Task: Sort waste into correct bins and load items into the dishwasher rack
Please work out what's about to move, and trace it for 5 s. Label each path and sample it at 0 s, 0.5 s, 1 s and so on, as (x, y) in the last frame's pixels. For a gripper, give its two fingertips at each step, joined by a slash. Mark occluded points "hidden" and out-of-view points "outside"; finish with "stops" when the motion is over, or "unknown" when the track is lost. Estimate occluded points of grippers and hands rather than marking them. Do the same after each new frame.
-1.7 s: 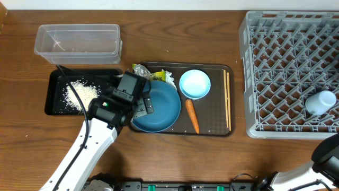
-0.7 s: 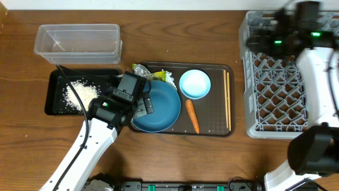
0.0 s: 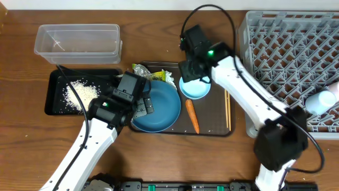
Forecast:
light blue bowl: (195, 84) (195, 84) (195, 84) (197, 77) (250, 49) (292, 33) (304, 33) (315, 34) (318, 41) (321, 48) (324, 54)
robot's right gripper: (183, 75)/(196, 71) (176, 87)/(188, 83) (177, 85)/(184, 83) (183, 81)/(183, 81) (243, 31)/(243, 31) (320, 20)/(320, 20) (320, 27)/(320, 27) (320, 31)/(320, 31) (337, 40)/(336, 47) outside (264, 30)/(281, 45)

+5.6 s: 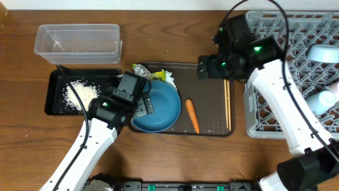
robot's left gripper: (119, 108)/(146, 102) (119, 108)/(146, 102) (119, 108)/(146, 102) (119, 108)/(146, 102) (120, 106)/(147, 99) (131, 117)/(157, 112) (127, 125)/(152, 117) (130, 127)/(155, 118) (151, 128)/(174, 124) (169, 135)/(194, 137) (191, 121)/(217, 121)
robot's right gripper: (195, 72)/(222, 72) (190, 72)/(217, 69) (219, 64)/(249, 61) (249, 62)/(279, 66) stops

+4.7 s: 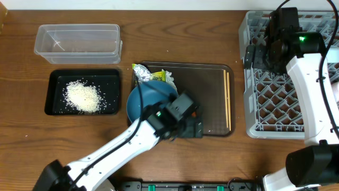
carrot: (192, 116) (192, 116) (192, 116) (192, 116) (193, 115) (195, 113) (195, 105) (138, 88) (88, 82) (85, 88) (88, 89)
robot's left gripper: (177, 128)/(203, 129) (188, 123)/(213, 122) (190, 117)/(214, 113) (187, 117)/(209, 113) (191, 117)/(206, 115) (192, 117)/(198, 116) (197, 105)/(203, 104) (131, 77)/(136, 74) (81, 84)/(84, 80) (83, 89)/(87, 83) (82, 92)/(88, 86)

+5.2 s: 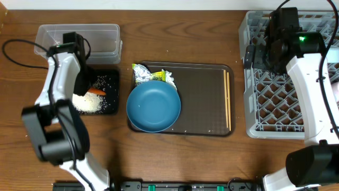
dark blue plate: (154, 106) (154, 106) (154, 106) (154, 106) (154, 106) (154, 106) (154, 106) (154, 106) (156, 104) (166, 99) (196, 75)
robot's left gripper: (83, 92)/(89, 85) (41, 102)/(58, 75) stops
robot's right gripper: (248, 62)/(278, 66) (248, 62)/(278, 66) (248, 62)/(278, 66) (227, 64)/(251, 74) (164, 103)/(188, 96) (134, 119)/(157, 106) (133, 125)/(153, 110) (136, 134)/(149, 122) (142, 128)/(145, 126) (140, 116)/(140, 116) (174, 70)/(174, 70)

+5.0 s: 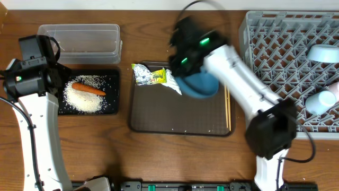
dark blue plate: (196, 75) (219, 46) (283, 42) (301, 27) (285, 19) (265, 18) (268, 21) (277, 24) (291, 41) stops
robot's right gripper: (174, 70)/(174, 70) (222, 38)/(222, 38) (295, 33)/(295, 33) (310, 26)/(310, 26) (285, 11)/(285, 11) (265, 11)/(265, 11) (273, 15)/(273, 15) (283, 20)/(283, 21) (306, 43)/(312, 53) (336, 22)/outside (261, 49)/(285, 64)

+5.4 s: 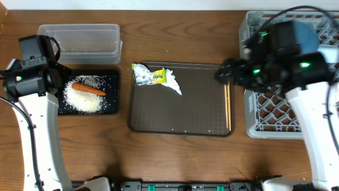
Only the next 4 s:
robot's right gripper: (212, 77)/(237, 82) (176, 94)/(202, 92) (169, 82)/(195, 80) (164, 85)/(187, 81) (177, 79)/(202, 77) (209, 77)/(231, 77) (209, 95)/(232, 96) (206, 98)/(228, 99) (206, 99)/(227, 99)

